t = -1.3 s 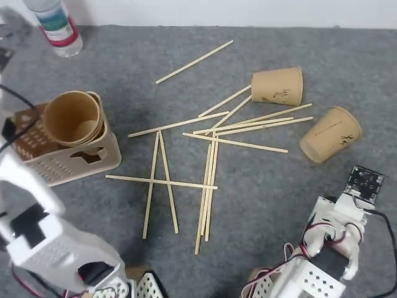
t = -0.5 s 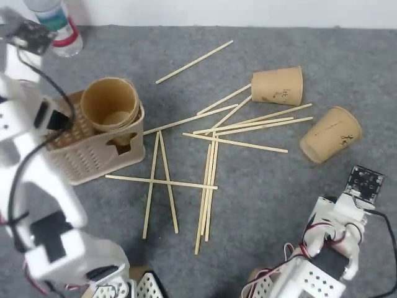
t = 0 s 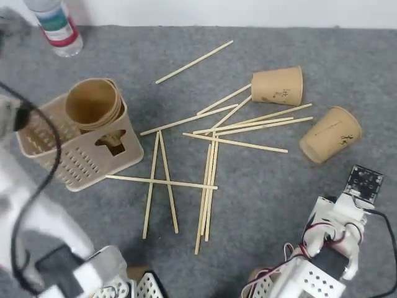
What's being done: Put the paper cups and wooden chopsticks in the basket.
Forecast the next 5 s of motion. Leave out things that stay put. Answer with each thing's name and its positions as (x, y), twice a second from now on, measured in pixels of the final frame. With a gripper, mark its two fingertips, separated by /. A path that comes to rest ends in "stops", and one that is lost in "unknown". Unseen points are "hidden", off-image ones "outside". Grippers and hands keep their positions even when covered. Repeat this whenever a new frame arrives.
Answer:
left gripper: (3, 119)/(29, 113) (23, 139)/(50, 134) (42, 159)/(71, 155) (62, 179)/(92, 176) (90, 181)/(123, 174) (95, 190)/(132, 183) (98, 193)/(125, 187) (98, 193)/(105, 191) stops
right gripper: (332, 201)/(337, 203) (331, 201)/(336, 203) (331, 201)/(336, 203) (331, 201)/(336, 204) (327, 199)/(332, 202) (327, 199)/(332, 202) (327, 199)/(332, 202) (327, 199)/(332, 202) (327, 199)/(332, 202) (332, 189)/(337, 191) (344, 163)/(349, 165)

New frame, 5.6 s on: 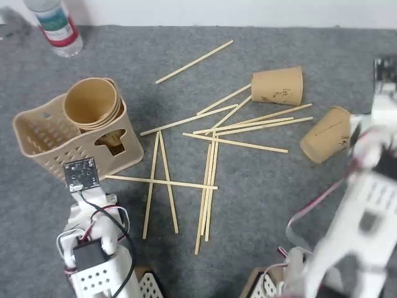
brown paper cup: (331, 134) (331, 134) (331, 134) (332, 133) (334, 133) (335, 132) (327, 131) (318, 131) (318, 131) (316, 132) (313, 127)
right gripper: (358, 131)/(363, 133) (362, 128)/(365, 125) (351, 130)/(355, 125) (350, 131)/(351, 122) (354, 132)/(351, 117) (356, 135)/(350, 115) (352, 137)/(346, 115) (346, 142)/(340, 117) (342, 143)/(337, 115) (326, 142)/(322, 121) (317, 136)/(316, 128)

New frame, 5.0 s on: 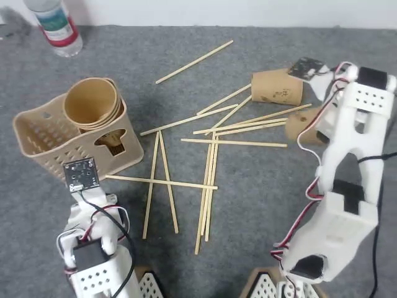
brown paper cup: (313, 127) (281, 122) (249, 139) (230, 164) (224, 169) (203, 151) (168, 118) (130, 86) (103, 80) (98, 82) (94, 84)
right gripper: (317, 136)/(316, 128) (287, 134)/(285, 126) (256, 150)/(253, 143) (235, 173)/(232, 167) (228, 178)/(225, 172) (206, 165)/(205, 159) (171, 140)/(174, 134) (135, 109)/(139, 102) (105, 98)/(109, 93) (101, 100)/(106, 94) (97, 101)/(102, 95)

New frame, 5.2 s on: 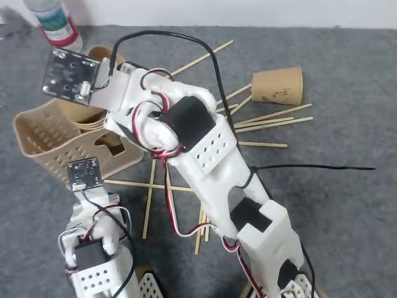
brown paper cup: (92, 84) (94, 86) (96, 88) (96, 91) (94, 96) (92, 102) stops
left gripper: (99, 192)/(104, 191) (89, 185)/(94, 184) (79, 179)/(84, 177) (73, 175)/(78, 173) (74, 175)/(79, 174) (75, 176)/(80, 174) (75, 176)/(80, 174) (76, 176)/(81, 174) (75, 177)/(80, 175) (79, 176)/(84, 174) (96, 167)/(101, 165)
right gripper: (95, 101)/(100, 95) (89, 103)/(96, 93) (83, 105)/(91, 92) (84, 103)/(97, 81) (96, 94)/(118, 58) (107, 84)/(139, 35) (173, 78)/(203, 39) (274, 73)/(296, 60) (263, 70)/(281, 61) (232, 73)/(249, 59) (261, 67)/(279, 55)

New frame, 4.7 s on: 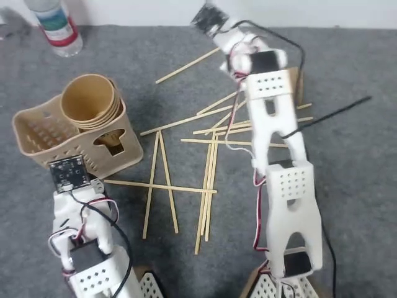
beige plastic basket: (78, 138) (78, 138) (78, 138) (78, 138) (78, 138) (78, 138) (77, 138) (75, 138) (70, 139) (65, 140) (64, 140)
stack of brown paper cups: (97, 112) (97, 112) (97, 112) (97, 112) (97, 112) (97, 112) (96, 112) (94, 112) (90, 113) (84, 113) (82, 114)
brown paper cup: (91, 103) (91, 103) (91, 103) (91, 103) (91, 103) (91, 103) (91, 103) (88, 103) (84, 103) (78, 104) (76, 104)
left gripper: (82, 175)/(87, 173) (105, 161)/(110, 160) (132, 127)/(137, 126) (158, 93)/(163, 91) (174, 71)/(183, 69) (173, 68)/(192, 66) (162, 67)/(182, 66) (161, 79)/(179, 81) (157, 83)/(174, 89) (152, 83)/(166, 91) (156, 86)/(162, 92)
right gripper: (234, 76)/(251, 61) (280, 61)/(298, 52) (290, 86)/(306, 79) (300, 111)/(313, 106) (306, 126)/(318, 123) stops

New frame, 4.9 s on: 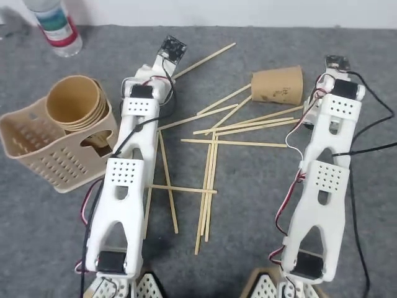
wooden chopstick: (197, 65) (198, 69) (199, 74) (202, 79) (204, 83) (205, 86) (205, 89) (205, 92) (205, 101) (204, 106) (204, 106)
left gripper: (155, 85)/(162, 91) (159, 88)/(163, 93) (162, 91)/(165, 96) (165, 96)/(168, 100) (169, 101)/(172, 105) (172, 102)/(175, 106) (175, 104)/(178, 108) (172, 99)/(175, 103) (146, 70)/(149, 73) (150, 58)/(154, 61) (200, 71)/(205, 74)

